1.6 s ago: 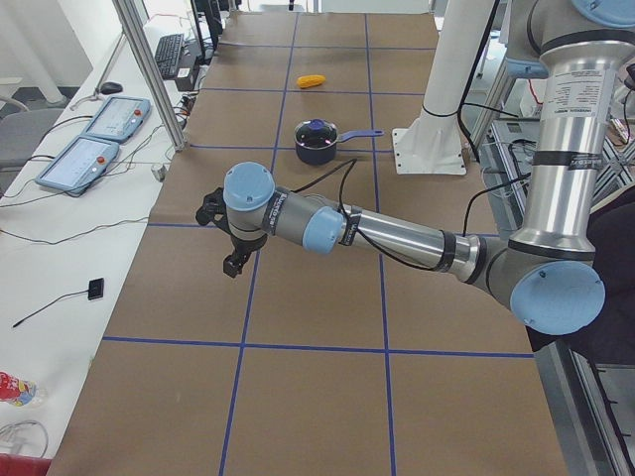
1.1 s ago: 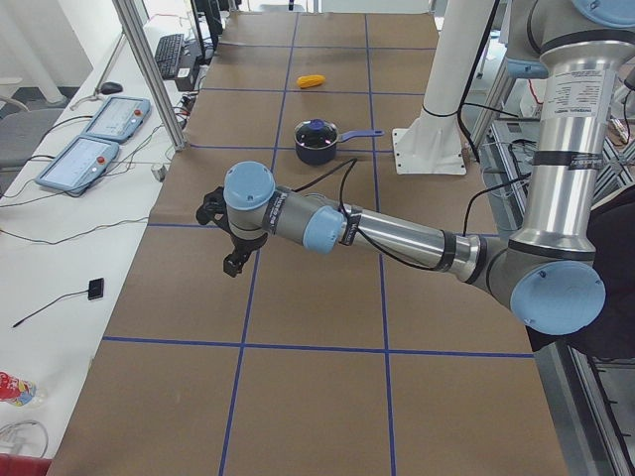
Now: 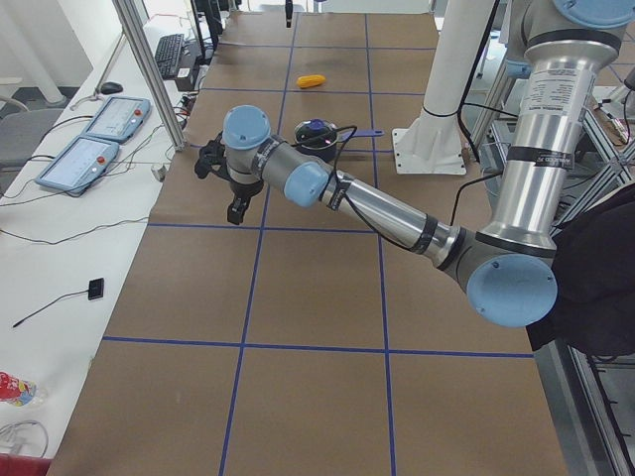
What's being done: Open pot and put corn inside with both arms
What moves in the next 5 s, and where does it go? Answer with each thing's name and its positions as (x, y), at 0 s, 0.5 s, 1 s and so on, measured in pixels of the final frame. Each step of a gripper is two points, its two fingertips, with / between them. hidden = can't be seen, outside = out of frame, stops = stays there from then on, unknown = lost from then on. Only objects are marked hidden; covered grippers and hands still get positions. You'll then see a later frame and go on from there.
robot's left gripper: (241, 215)/(255, 186) (261, 171)/(270, 145) (276, 149)/(282, 126) (292, 127)/(296, 106) (297, 118)/(300, 99) (296, 115)/(298, 98) (298, 119)/(300, 103) (299, 122)/(302, 106) (302, 126)/(305, 110) (305, 131)/(308, 116) (310, 135)/(312, 121)
robot's right gripper: (288, 31)/(287, 24) (291, 48)/(289, 41) (296, 62)/(293, 54) (301, 73)/(297, 64) (303, 80)/(298, 71) (307, 85)/(302, 76) (310, 87)/(306, 79) (311, 87)/(307, 82) (308, 84)/(306, 80) (303, 76)/(301, 73) (302, 75)/(300, 71)

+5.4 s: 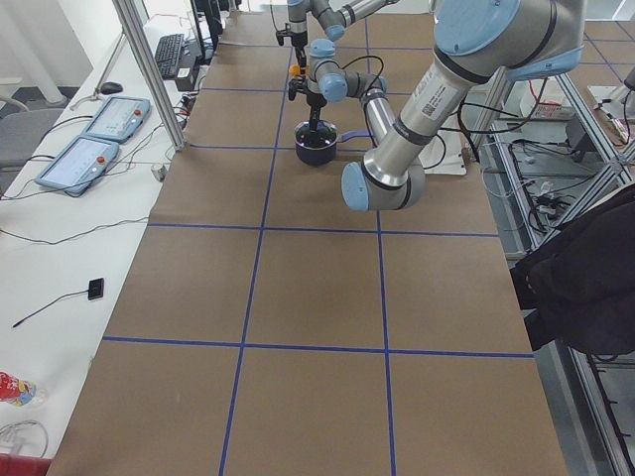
glass lid with blue knob: (316, 131) (315, 130) (313, 129) (303, 149) (292, 188) (278, 238) (278, 264) (285, 275) (291, 283) stops
yellow corn cob: (303, 70) (300, 69) (298, 68) (292, 65) (290, 71) (292, 82) (296, 92) (300, 101) (304, 111) (309, 124) (313, 137)
robot's left gripper: (312, 136)/(314, 123) (312, 134)/(314, 123) (310, 127)/(313, 115) (297, 147)/(305, 136) (284, 183)/(294, 172) (267, 238)/(279, 225) (268, 273)/(281, 258) (280, 284)/(293, 268) stops
robot's right gripper: (302, 75)/(300, 71) (302, 75)/(300, 71) (296, 72)/(295, 68) (291, 70)/(290, 66) (286, 73)/(286, 69) (288, 86)/(288, 82) (294, 100)/(294, 95) (297, 108)/(298, 103) (302, 117)/(302, 112) (314, 130)/(314, 124) (316, 138)/(316, 132)

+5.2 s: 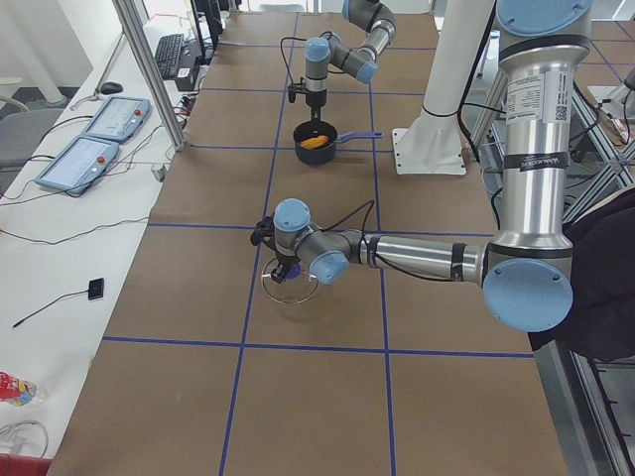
robot's left gripper: (282, 279)/(293, 263) (282, 278)/(294, 262) (286, 276)/(297, 261) (286, 277)/(297, 261) (284, 275)/(296, 259) (282, 270)/(298, 250) (272, 260)/(287, 237) (247, 269)/(265, 243) (234, 290)/(255, 263) (229, 307)/(251, 280) (231, 312)/(253, 284)
robot's right gripper: (314, 139)/(314, 129) (302, 127)/(303, 116) (292, 115)/(294, 105) (289, 108)/(291, 99) (287, 103)/(289, 95) (280, 92)/(284, 85) (271, 60)/(272, 53) (275, 35)/(275, 28) (282, 24)/(282, 17) stops

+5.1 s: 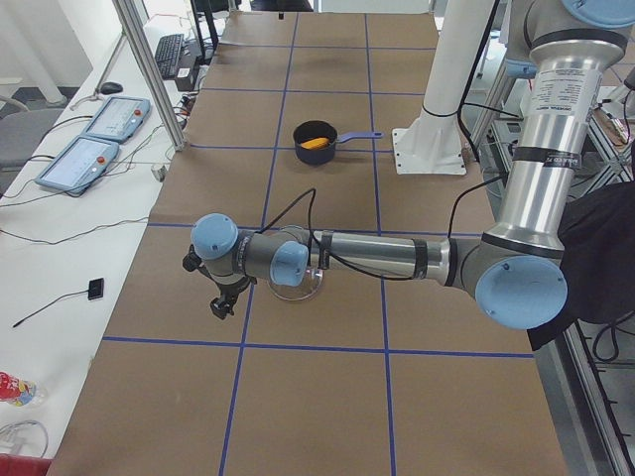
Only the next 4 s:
robot's left gripper: (231, 312)/(253, 284) (231, 313)/(253, 285) (236, 312)/(257, 284) (249, 309)/(269, 281) (267, 313)/(286, 283) (266, 312)/(286, 283) (260, 317)/(279, 287) (261, 322)/(279, 291) (261, 322)/(279, 292)
robot's right gripper: (280, 20)/(280, 13) (280, 20)/(281, 13) (289, 19)/(290, 12) (293, 19)/(295, 12) (293, 19)/(295, 12) (293, 20)/(294, 13) (292, 22)/(294, 15) stops

